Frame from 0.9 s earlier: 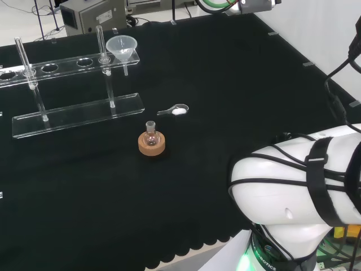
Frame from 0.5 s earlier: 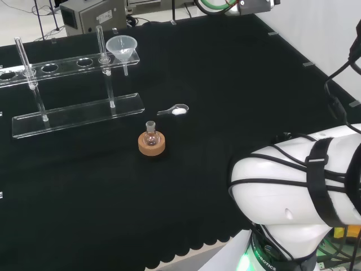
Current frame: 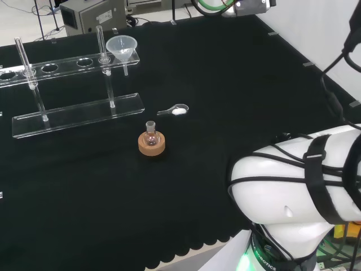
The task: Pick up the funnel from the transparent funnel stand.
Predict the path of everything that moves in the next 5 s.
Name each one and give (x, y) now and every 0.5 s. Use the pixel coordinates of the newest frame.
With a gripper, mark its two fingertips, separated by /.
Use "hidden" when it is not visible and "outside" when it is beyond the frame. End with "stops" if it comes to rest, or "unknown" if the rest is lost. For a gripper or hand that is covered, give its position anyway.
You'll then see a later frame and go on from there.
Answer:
robot gripper: outside outside outside outside outside (120, 41)/(125, 16) (115, 47)/(118, 22) (112, 54)/(113, 28) (115, 60)/(114, 32) (118, 62)/(116, 36) (120, 63)/(118, 40)

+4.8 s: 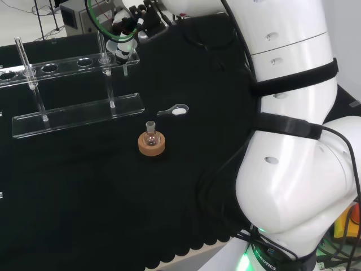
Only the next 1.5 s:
translucent plastic funnel: (122, 51) (122, 51) (119, 42) (116, 30)
robot gripper: (120, 63)/(117, 37) (120, 62)/(118, 43) (119, 53)/(117, 36) (117, 41)/(115, 24)

